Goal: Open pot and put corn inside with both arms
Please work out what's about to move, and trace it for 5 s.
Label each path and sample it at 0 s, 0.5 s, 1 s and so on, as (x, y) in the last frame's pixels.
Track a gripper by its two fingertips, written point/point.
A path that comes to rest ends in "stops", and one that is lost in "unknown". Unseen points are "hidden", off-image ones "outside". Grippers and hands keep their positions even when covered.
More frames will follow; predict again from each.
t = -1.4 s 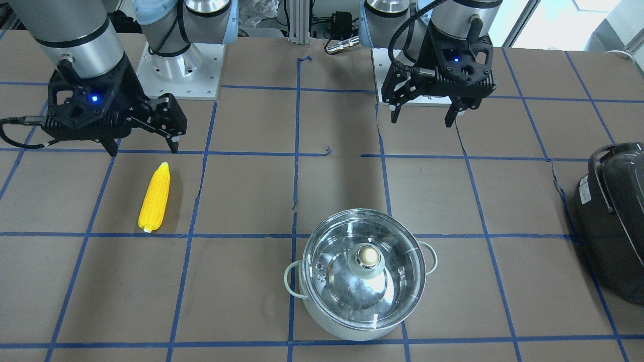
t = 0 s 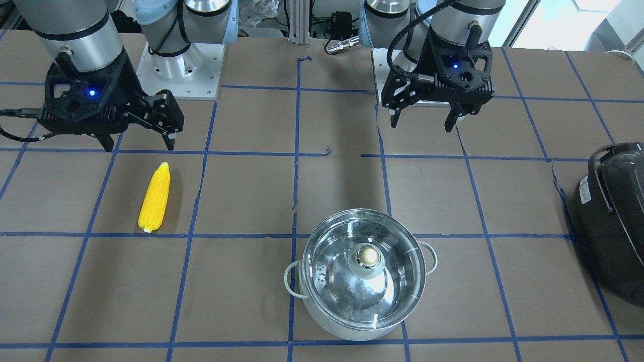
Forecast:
yellow corn cob: (155, 198) (155, 198) (155, 198) (155, 198) (155, 198) (154, 205) (152, 213) (150, 221) (220, 230) (292, 240) (364, 249)
glass pot lid with knob: (364, 266) (364, 266) (364, 266) (364, 266) (364, 266) (364, 266) (364, 266) (364, 266) (409, 262) (454, 258) (500, 254)
robot's left gripper: (444, 129)/(394, 124) (448, 138)/(396, 133) (439, 171)/(388, 169) (421, 245)/(369, 241) (395, 270)/(347, 267) (384, 270)/(340, 267) (378, 267)/(353, 267) (389, 273)/(363, 272) (480, 294)/(454, 294) (542, 284)/(518, 282) (524, 255)/(503, 253)
robot's right gripper: (169, 147)/(113, 148) (170, 152)/(117, 153) (159, 183)/(116, 181) (168, 196)/(131, 195) (174, 199)/(138, 199) (167, 204)/(149, 204) (155, 218)/(141, 218) (162, 233)/(146, 234) (200, 245)/(182, 245) (318, 249)/(300, 248) (376, 244)/(359, 244)

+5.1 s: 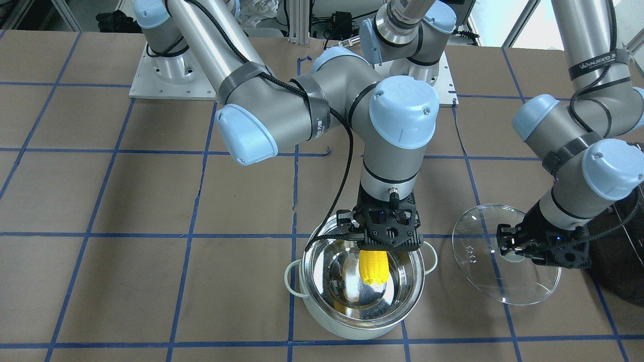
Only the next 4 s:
yellow corn cob: (373, 250) (370, 263) (367, 276) stops
glass pot lid with knob: (506, 253) (497, 252) (489, 251) stops
robot's left gripper: (522, 255)/(501, 253) (508, 251)/(489, 250) (513, 250)/(482, 247) (541, 227)/(498, 224) (541, 158)/(493, 160) (476, 120)/(425, 124) (430, 108)/(379, 106) (464, 111)/(413, 104) (473, 115)/(420, 109)
robot's right gripper: (378, 246)/(362, 245) (386, 254)/(366, 254) (392, 262)/(363, 263) (388, 261)/(350, 261) (321, 233)/(268, 235) (214, 175)/(153, 176) (170, 131)/(113, 132) (174, 129)/(116, 131) (180, 131)/(123, 135)

